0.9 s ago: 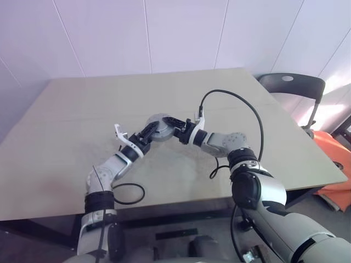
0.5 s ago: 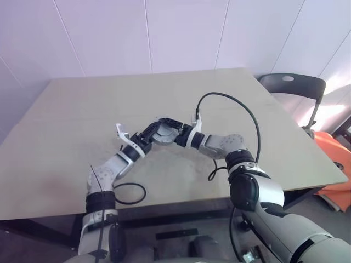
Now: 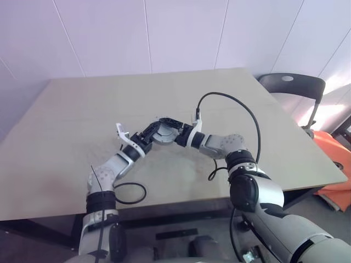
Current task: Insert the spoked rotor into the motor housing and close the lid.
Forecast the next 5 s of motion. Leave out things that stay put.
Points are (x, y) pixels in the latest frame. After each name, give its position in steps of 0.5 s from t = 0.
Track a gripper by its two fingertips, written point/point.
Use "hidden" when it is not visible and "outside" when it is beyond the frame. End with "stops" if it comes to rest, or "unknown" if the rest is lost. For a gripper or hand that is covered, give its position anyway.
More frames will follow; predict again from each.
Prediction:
round silver motor housing: (164, 131) (163, 129) (153, 123) (115, 118) (80, 123) (69, 132) (76, 137) (75, 138) (73, 142) stops
left gripper: (161, 122)/(157, 131) (160, 120)/(156, 130) (148, 115)/(145, 125) (109, 110)/(108, 120) (73, 116)/(75, 126) (64, 125)/(65, 134) (73, 128)/(72, 138) (73, 128)/(72, 141) (71, 131)/(69, 146) (67, 135)/(65, 148) (67, 136)/(64, 150)
right gripper: (159, 119)/(161, 131) (160, 117)/(162, 131) (165, 116)/(166, 129) (166, 117)/(169, 130) (165, 119)/(168, 132) (167, 120)/(170, 132) (171, 119)/(174, 131) (172, 120)/(175, 132) (169, 123)/(173, 133) (165, 130)/(166, 139) (164, 138)/(159, 148)

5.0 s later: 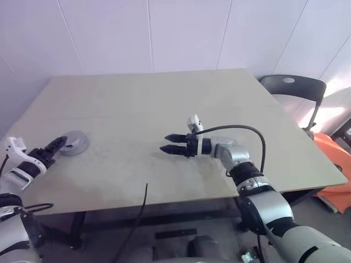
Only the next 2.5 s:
left gripper: (67, 136)/(64, 150) (93, 139)/(94, 155) (119, 141)/(123, 161) (130, 140)/(136, 160) (127, 134)/(134, 153) (126, 131)/(133, 150)
right gripper: (164, 138)/(159, 148) (172, 134)/(170, 148) (180, 130)/(181, 147) (184, 129)/(188, 148) stops

